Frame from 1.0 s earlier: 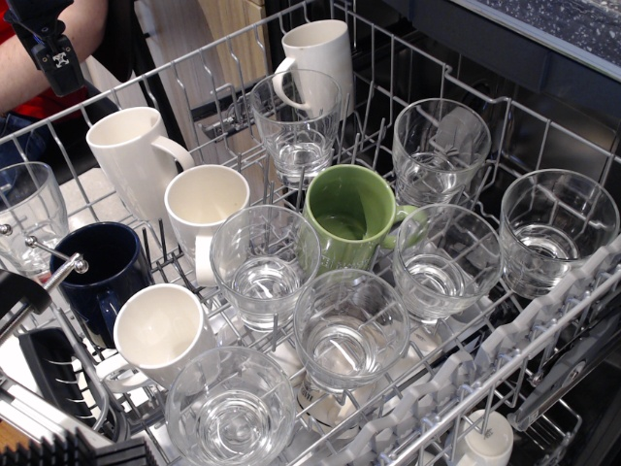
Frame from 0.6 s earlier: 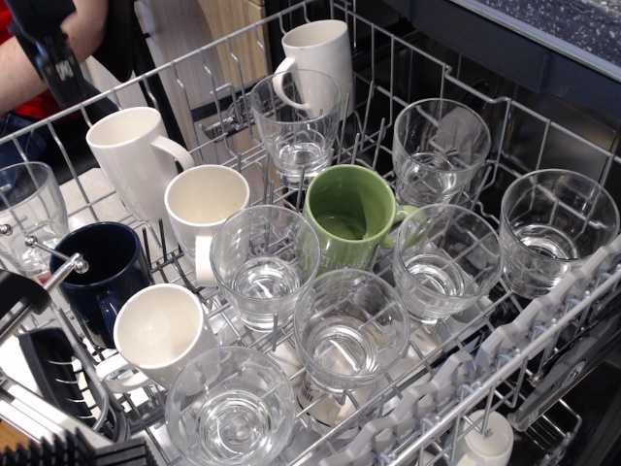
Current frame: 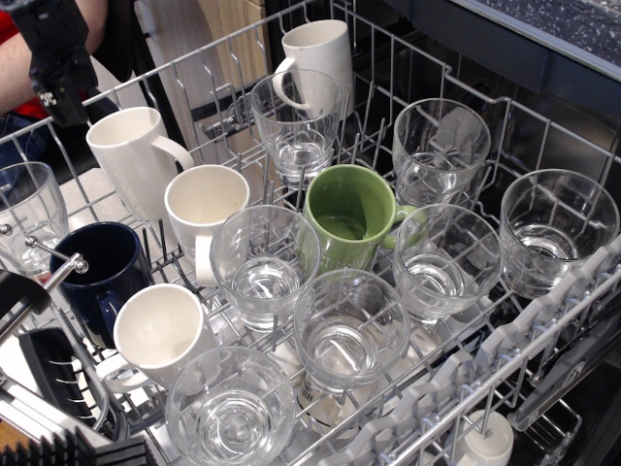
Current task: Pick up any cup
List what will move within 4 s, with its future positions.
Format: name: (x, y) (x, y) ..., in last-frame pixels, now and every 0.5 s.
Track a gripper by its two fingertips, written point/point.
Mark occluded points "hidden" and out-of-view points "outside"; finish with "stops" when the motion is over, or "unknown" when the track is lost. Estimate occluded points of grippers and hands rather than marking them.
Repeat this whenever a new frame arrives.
tall white mug: (139, 166) (139, 166) (139, 166) (139, 166) (139, 166) (139, 167) (139, 166) (133, 153) (112, 92)
black robot gripper: (71, 123)/(82, 89) (98, 169)/(105, 130) (123, 163)/(125, 124) (133, 158)/(133, 121) (133, 175)/(134, 137) (131, 174)/(132, 151) (130, 168)/(130, 160) (124, 152)/(124, 144) (101, 90)/(101, 83)

